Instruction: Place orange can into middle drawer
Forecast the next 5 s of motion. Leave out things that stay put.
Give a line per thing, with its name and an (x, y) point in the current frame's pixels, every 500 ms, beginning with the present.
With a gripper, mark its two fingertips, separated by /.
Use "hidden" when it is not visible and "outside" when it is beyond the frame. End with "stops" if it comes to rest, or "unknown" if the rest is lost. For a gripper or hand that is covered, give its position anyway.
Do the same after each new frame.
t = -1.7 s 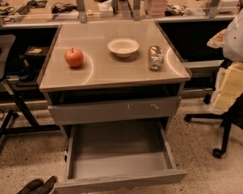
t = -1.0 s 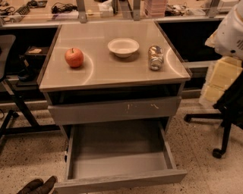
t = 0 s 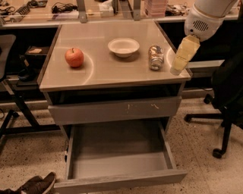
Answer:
robot gripper: (174, 73)/(191, 38) (164, 70)/(182, 39) (152, 66)/(172, 40) (144, 62)/(165, 41) (143, 60)/(165, 43) (143, 58)/(167, 44) (142, 59)/(167, 46) (140, 61)/(166, 49) (139, 64)/(164, 53) (138, 64)/(163, 53) (142, 64)/(159, 55)

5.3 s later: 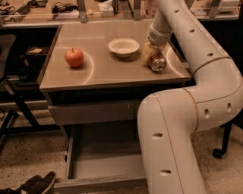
orange can: (156, 59) (157, 59) (158, 59) (165, 64) (171, 71) (171, 75) (172, 77) (176, 82) (180, 86) (182, 99) (184, 111)
robot gripper: (145, 63)/(157, 56) (146, 62)/(157, 56) (147, 61)/(157, 55) (152, 65)/(163, 59) (158, 72)/(169, 66) (156, 75)/(169, 69) (157, 77)/(170, 70) (160, 82)/(173, 74) (163, 84)/(177, 77) (165, 96)/(178, 89) (166, 108)/(180, 101)

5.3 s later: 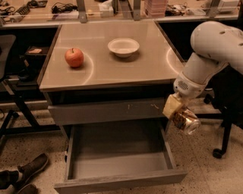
orange can: (185, 119) (177, 127) (170, 135) (164, 140) (160, 144) (152, 145) (150, 145) (146, 149) (143, 150) (140, 151) (133, 154)
robot gripper: (167, 116)/(181, 108) (160, 124)/(174, 117) (154, 131)/(166, 125) (150, 137)/(162, 131) (146, 140)/(157, 135) (140, 139)/(152, 136) (139, 139)/(151, 137) (136, 142)/(148, 141) (134, 143)/(146, 143) (131, 144)/(143, 144) (126, 146)/(137, 148)

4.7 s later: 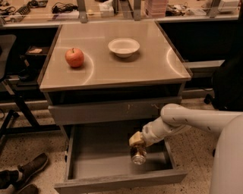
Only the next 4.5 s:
orange can: (138, 153) (132, 154) (128, 155) (126, 156) (125, 157) (125, 157) (125, 157) (123, 157) (121, 157) (119, 157)
robot gripper: (130, 145)/(141, 146) (125, 146)/(136, 148) (121, 147)/(133, 150) (120, 148)/(131, 151) (119, 149)/(130, 151) (119, 149)/(130, 152) (119, 149)/(130, 152) (116, 146)/(131, 154) (113, 144)/(132, 155) (111, 142)/(133, 156)

